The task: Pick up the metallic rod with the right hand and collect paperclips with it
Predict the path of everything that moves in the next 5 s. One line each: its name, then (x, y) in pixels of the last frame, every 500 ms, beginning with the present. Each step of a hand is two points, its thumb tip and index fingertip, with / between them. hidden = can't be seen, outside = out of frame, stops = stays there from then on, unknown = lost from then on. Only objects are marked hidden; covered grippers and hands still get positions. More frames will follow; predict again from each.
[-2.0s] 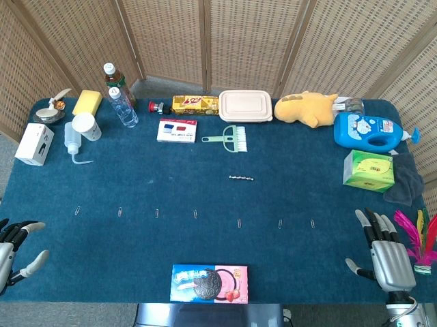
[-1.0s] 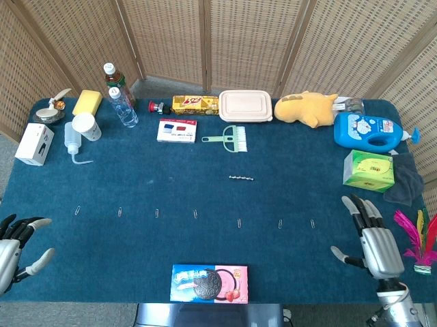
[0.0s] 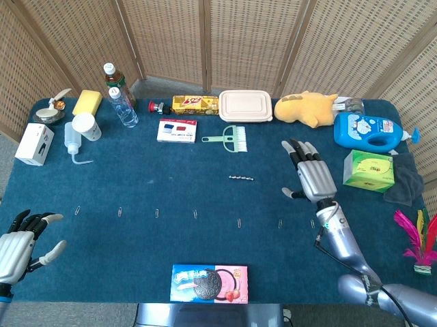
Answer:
left robot hand: (65, 243)/(62, 216) (63, 243)/(61, 217) (63, 243)/(60, 217) (62, 243)/(59, 217) (62, 243)/(58, 216) (60, 243)/(57, 216) (60, 242)/(57, 216) (58, 242)/(55, 216) (58, 242)/(54, 216) stops
right robot hand: (283, 189)/(283, 142) (274, 182)/(273, 137) (264, 182)/(263, 152) (260, 184)/(262, 168) (255, 181)/(256, 168) (253, 179)/(255, 172) (249, 180)/(251, 174) stops

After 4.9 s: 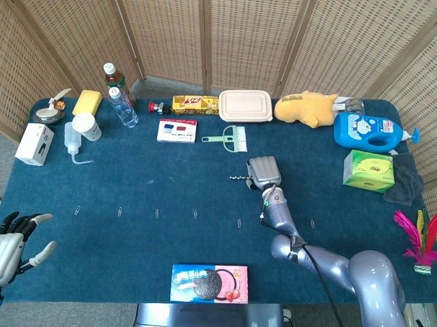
beaded metallic rod: (242, 178) (242, 178) (243, 178) (251, 174) (264, 182) (286, 197) (304, 209) (319, 217) (323, 221) (322, 221) (309, 209)
metal paperclip: (313, 223) (313, 223) (313, 223) (313, 223) hidden (313, 223) (313, 223) (313, 223) (313, 223) (312, 222) (298, 208)
left robot hand: (55, 243)/(51, 216) (55, 243)/(51, 215) (55, 242)/(51, 215) (55, 241)/(52, 213) (55, 241)/(51, 213) (58, 241)/(55, 211) (61, 239)/(58, 209) stops
right robot hand: (248, 180)/(250, 175) (249, 181)/(251, 175) (250, 179)/(252, 174) (255, 176)/(257, 172) (269, 185)/(271, 180) (291, 201)/(292, 195) (309, 212)/(311, 206) (324, 220)/(326, 214) (328, 224)/(330, 219) (326, 225)/(328, 219) (313, 212)/(315, 206)

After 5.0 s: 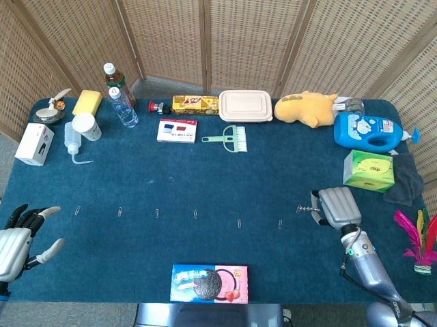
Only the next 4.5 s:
beaded metallic rod: (309, 209) (290, 204) (268, 220) (253, 221) (248, 219) (254, 206) (270, 184) (287, 167) stops
metal paperclip: (298, 208) (281, 204) (259, 221) (245, 222) (242, 220) (248, 207) (265, 184) hidden (279, 174) (279, 174)
metal paperclip: (239, 223) (239, 223) (239, 223) (239, 223) (240, 220) (246, 207) (263, 185) hidden (278, 174) (278, 174)
left robot hand: (63, 240)/(59, 208) (58, 241)/(55, 211) (57, 241)/(54, 210) (55, 242)/(51, 210) (54, 243)/(50, 210) (54, 243)/(49, 210) (53, 244)/(48, 211) (48, 244)/(43, 211) (52, 245)/(46, 213) (57, 252)/(45, 219)
right robot hand: (313, 212)/(315, 206) (294, 208)/(295, 202) (272, 223)/(273, 218) (256, 224)/(257, 219) (251, 222)/(251, 216) (257, 209)/(258, 203) (273, 187)/(275, 182) (281, 175)/(279, 144) (281, 173)/(286, 135) (310, 198)/(320, 158)

